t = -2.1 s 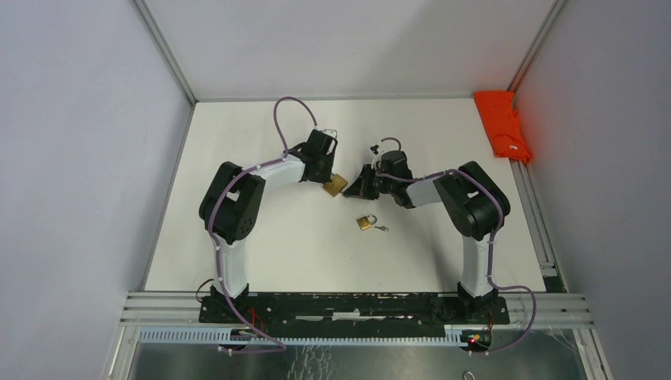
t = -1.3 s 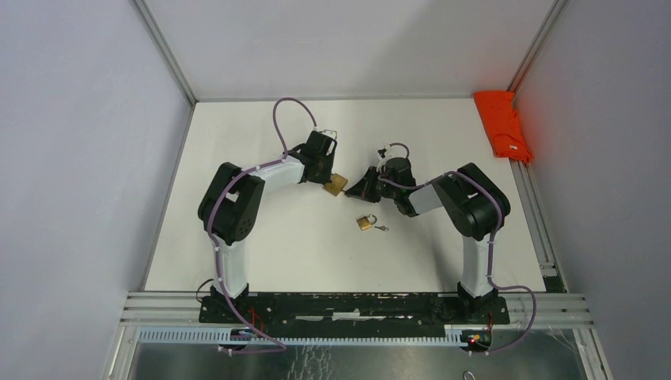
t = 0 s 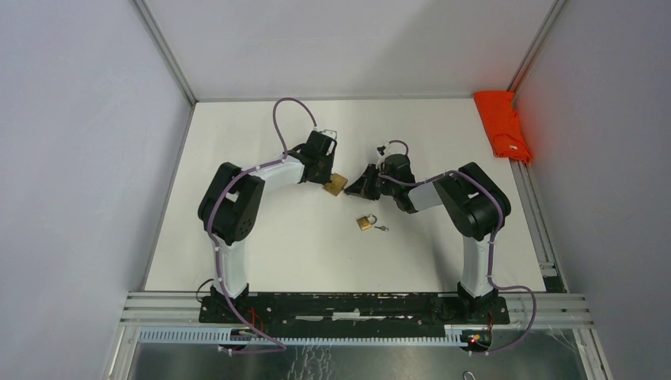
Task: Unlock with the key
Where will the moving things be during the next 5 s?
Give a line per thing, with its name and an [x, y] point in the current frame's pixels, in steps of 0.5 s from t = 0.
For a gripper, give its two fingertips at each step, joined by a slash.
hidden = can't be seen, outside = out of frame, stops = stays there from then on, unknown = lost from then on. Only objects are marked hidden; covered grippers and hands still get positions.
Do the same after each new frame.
silver keys on a ring: [346, 192] [346, 192] [347, 189] [347, 189] [346, 187] [348, 190] [353, 183] [365, 192] [377, 203] [371, 211] [368, 210]
robot's left gripper: [327, 181]/[327, 181] [327, 181]/[327, 181] [328, 182]/[328, 182] [329, 183]/[329, 183] [327, 182]/[327, 182] [326, 182]/[326, 182] [333, 189]/[333, 189] [354, 175]/[354, 175] [367, 199]/[367, 203] [364, 201]/[362, 209] [366, 203]/[364, 211]
robot's right gripper: [347, 191]/[347, 191] [347, 190]/[347, 190] [348, 189]/[348, 189] [350, 188]/[350, 188] [345, 188]/[345, 188] [343, 190]/[343, 190] [353, 180]/[353, 180] [367, 186]/[367, 186] [376, 203]/[376, 203] [372, 212]/[372, 212] [369, 208]/[369, 208]

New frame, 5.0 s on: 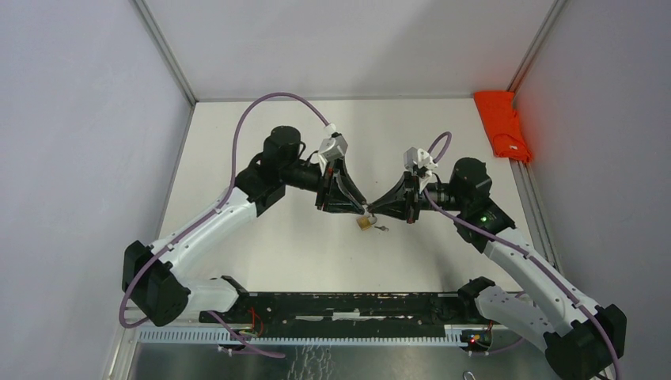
silver keys on a ring: [368, 210] [369, 210] [370, 205] [368, 199] [357, 182] [343, 198] [347, 197] [353, 208] stops
robot's left gripper: [366, 203]/[364, 211] [368, 206]/[367, 209] [369, 204]/[369, 204] [365, 198]/[365, 198] [355, 177]/[355, 177] [337, 198]/[337, 198] [346, 185]/[346, 185] [350, 197]/[350, 197] stops
robot's right gripper: [369, 208]/[369, 208] [367, 208]/[367, 208] [367, 208]/[367, 208] [373, 207]/[378, 193] [377, 185]/[381, 177] [377, 182]/[381, 176] [373, 197]/[374, 195] [364, 190]/[365, 186] [363, 203]/[363, 198] [361, 206]/[360, 202] [357, 205]/[355, 197]

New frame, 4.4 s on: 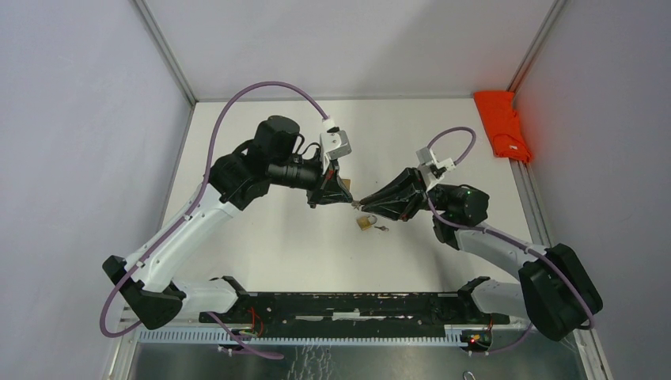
silver keys on a ring: [358, 207] [356, 209] [355, 212] [355, 207] [356, 206] [358, 205] [360, 205] [362, 203] [367, 202] [373, 204] [378, 183]
robot's right gripper: [361, 206]/[360, 202] [357, 205]/[355, 197] [354, 197]/[352, 187] [353, 199]/[352, 190] [352, 208]/[350, 201] [351, 203]/[351, 203] [355, 199]/[355, 199] [357, 196]/[357, 196] [362, 195]/[362, 195] [369, 197]/[369, 197] [375, 178]/[375, 178]

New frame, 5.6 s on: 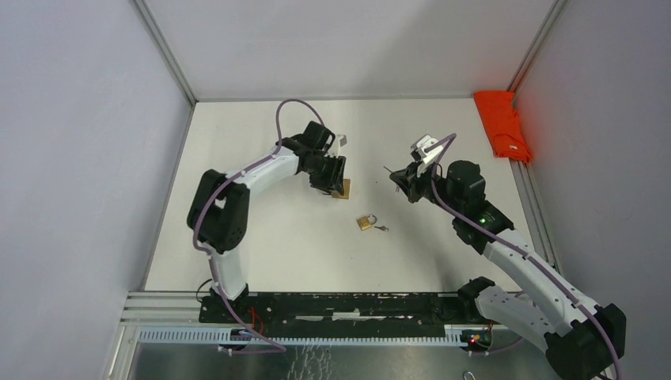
silver keys on a ring: [392, 176] [392, 174] [391, 179] [387, 185] [385, 190] [380, 198] [366, 197] [360, 194] [358, 196] stops
robot's right gripper: [392, 174]/[392, 174] [393, 175]/[393, 175] [392, 178]/[392, 178] [389, 186]/[389, 186] [386, 187]/[386, 187] [380, 199]/[380, 199] [360, 191]/[360, 191] [361, 195]/[361, 195] [360, 199]/[360, 199] [356, 196]/[356, 196] [354, 197]/[354, 197]

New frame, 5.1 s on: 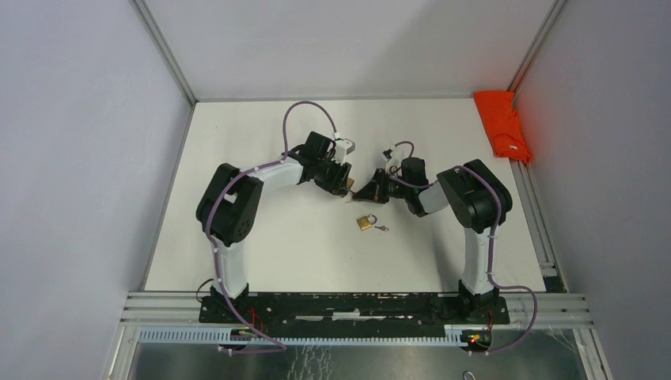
large brass padlock: [342, 183] [343, 184] [344, 185] [343, 185] [343, 185] [349, 189] [356, 188] stops
silver keys on a ring: [352, 196] [352, 198] [353, 198] [351, 197] [350, 198] [361, 200] [368, 204] stops
robot's right gripper: [354, 197]/[354, 197] [354, 198]/[354, 198] [355, 197]/[355, 197] [351, 196]/[351, 196] [348, 195]/[349, 195] [356, 183]/[360, 183] [375, 183]/[375, 183] [373, 199]/[373, 199] [366, 188]/[366, 188] [371, 190]/[371, 190] [370, 198]/[370, 198]

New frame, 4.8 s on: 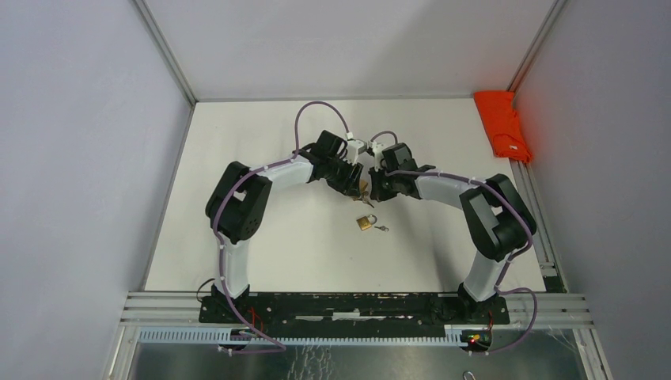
large brass padlock: [356, 186] [355, 183] [354, 180] [358, 183] [358, 183] [358, 184] [356, 182] [353, 181] [351, 179] [347, 188] [344, 196]
silver keys on a ring: [368, 202] [365, 197] [362, 196] [364, 196] [364, 196] [364, 196] [362, 194] [361, 192] [359, 190] [357, 199] [355, 208]
robot's left gripper: [350, 189]/[359, 195] [348, 188]/[357, 193] [348, 185]/[357, 190] [353, 187]/[362, 193] [353, 188]/[362, 193] [353, 188]/[362, 193] [352, 189]/[361, 194] [349, 190]/[359, 194] [346, 185]/[356, 190] [346, 179]/[355, 184] [360, 156]/[360, 156]
robot's right gripper: [372, 197]/[372, 197] [366, 194]/[366, 194] [364, 195]/[364, 195] [383, 201]/[384, 201] [368, 187]/[369, 188] [369, 183]/[371, 184] [369, 188]/[371, 188] [364, 189]/[364, 189] [361, 186]/[361, 186] [361, 190]/[361, 190] [359, 201]/[360, 202]

